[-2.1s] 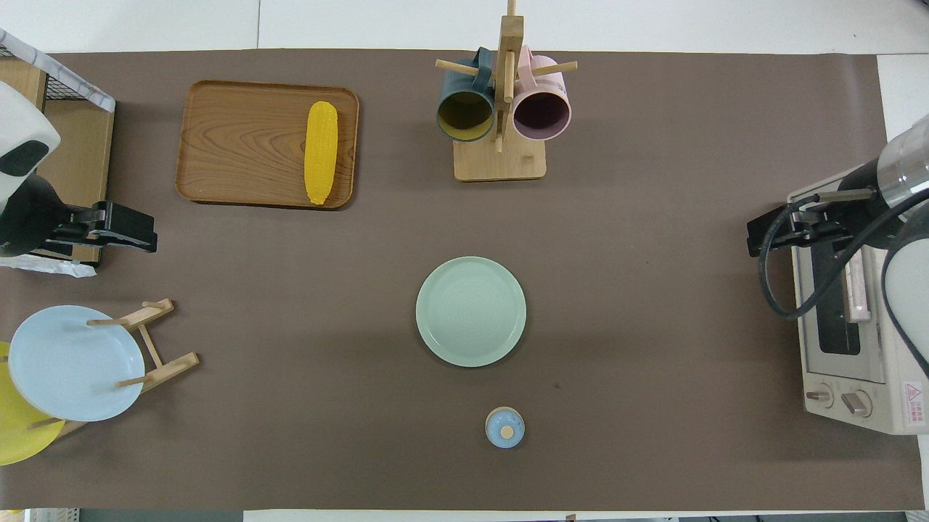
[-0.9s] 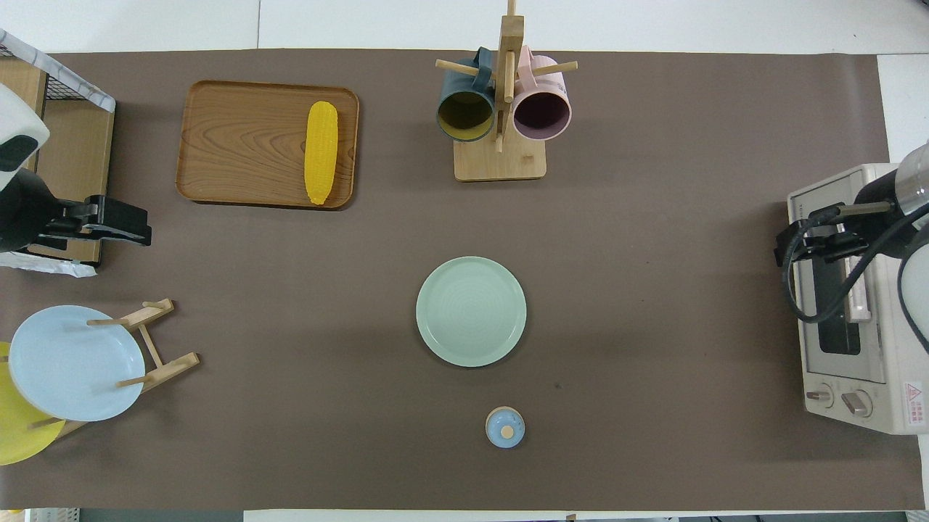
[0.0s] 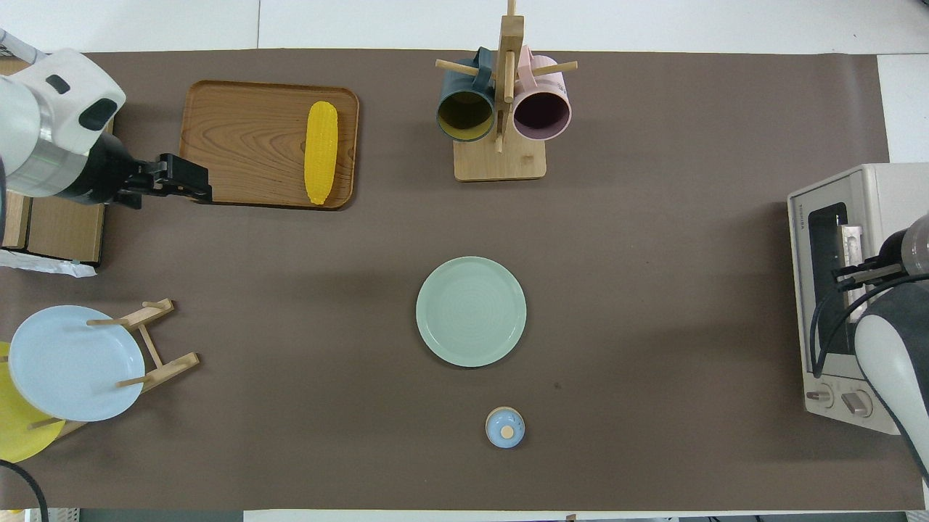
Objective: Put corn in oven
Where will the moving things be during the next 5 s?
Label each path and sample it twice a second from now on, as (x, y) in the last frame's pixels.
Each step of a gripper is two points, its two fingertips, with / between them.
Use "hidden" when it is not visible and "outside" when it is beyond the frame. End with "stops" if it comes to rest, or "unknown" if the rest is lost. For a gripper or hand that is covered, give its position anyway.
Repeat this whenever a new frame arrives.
yellow corn cob: (321, 152) (321, 152) (321, 152) (321, 152) (321, 152) (320, 152) (314, 152) (307, 154) (327, 180) (414, 265) (460, 298)
toaster oven door: (833, 276) (833, 276) (833, 276) (832, 276) (819, 276) (791, 279) (780, 280) (764, 282) (752, 284) stops
robot's left gripper: (215, 188)/(150, 195) (300, 160)/(245, 164) (328, 141)/(276, 144) (326, 138)/(276, 139) (337, 147)/(288, 147) (337, 150)/(289, 150) (327, 150)/(298, 150) (323, 151)/(294, 152) (339, 186)/(305, 189) (450, 259)/(417, 266) (489, 299)/(458, 304)
robot's right gripper: (857, 277)/(857, 277) (853, 278)/(853, 278) (853, 279)/(852, 279) (847, 280)/(846, 280) (800, 282)/(799, 282) (758, 284)/(757, 284) (745, 283)/(744, 283) (720, 274)/(720, 274) (704, 282)/(703, 282) (706, 288)/(705, 288) (697, 288)/(684, 289)

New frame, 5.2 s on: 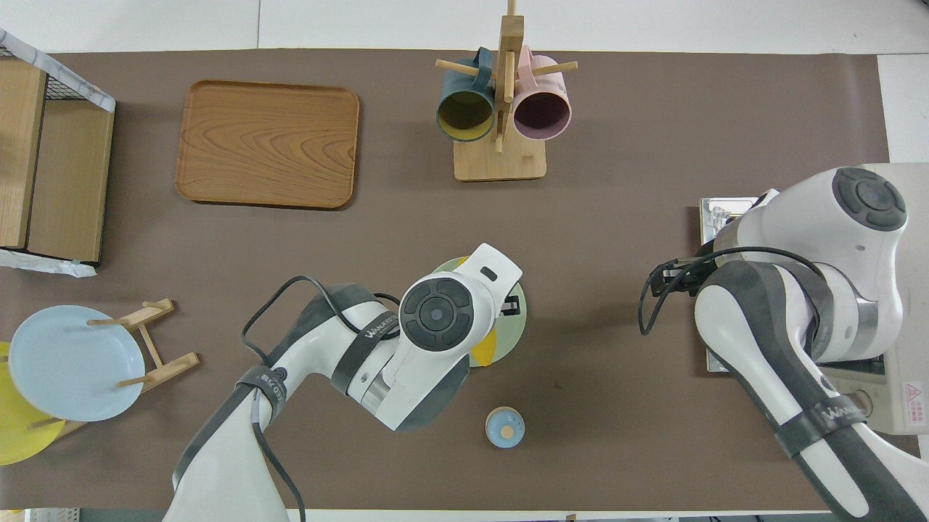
yellow corn cob: (479, 312) (478, 314) (478, 315) (478, 315) (478, 315) (478, 315) (478, 315) (480, 316) (492, 321) (509, 317) (581, 294)
pale green plate: (470, 312) (470, 312) (470, 312) (470, 312) (470, 312) (470, 312) (470, 312) (473, 313) (487, 320) (505, 316) (578, 296)
robot's left gripper: (493, 303)/(463, 307) (492, 309)/(462, 312) (496, 303)/(445, 309) (438, 279)/(379, 286) (293, 240)/(226, 247) (145, 231)/(71, 237) (131, 249)/(52, 253) (130, 244)/(49, 248) stops
robot's right gripper: (690, 290)/(660, 290) (674, 290)/(628, 292) (684, 283)/(631, 284) (660, 284)/(602, 286) (559, 319)/(495, 317) (448, 326)/(391, 322) (427, 319)/(400, 317) (431, 328)/(414, 327) (432, 328)/(429, 328) (457, 320)/(456, 320) (526, 286)/(525, 286)

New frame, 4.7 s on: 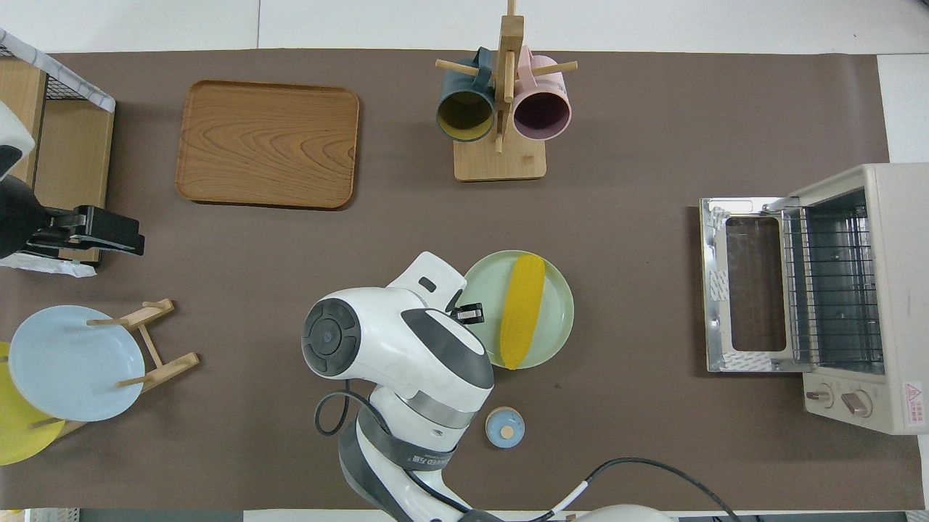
yellow corn cob: (521, 310) (634, 279) (705, 286) hidden hidden hidden hidden (829, 281) (829, 281) hidden hidden
pale green plate: (515, 309) (632, 284) (703, 293) hidden hidden hidden (825, 282) (824, 285) (824, 286) hidden (824, 286)
robot's right gripper: (479, 306)/(477, 306) (573, 288)/(571, 289) (651, 298)/(649, 298) (711, 281)/(709, 282) (749, 280)/(748, 281) (772, 288)/(771, 288) (781, 292)/(780, 292) (799, 291)/(771, 296) (800, 279)/(772, 284) (729, 289)/(729, 289) (677, 314)/(677, 314)

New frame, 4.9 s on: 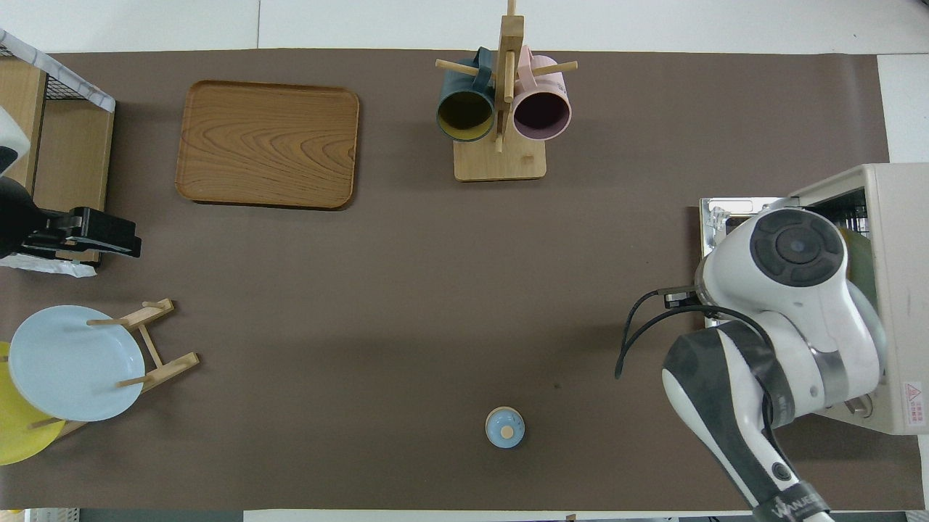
toaster oven door: (752, 284) (752, 284) (752, 284) (752, 284) (761, 283) (782, 279) (815, 277) (833, 276) stops
robot's right gripper: (682, 310)/(681, 311) (686, 318)/(685, 318) (696, 323)/(695, 323) (700, 323)/(699, 323) (715, 318)/(715, 318) (753, 300)/(752, 300) (816, 295)/(815, 295) (874, 297)/(873, 297) (874, 284)/(873, 285) (817, 268)/(807, 270) (839, 250)/(779, 261)

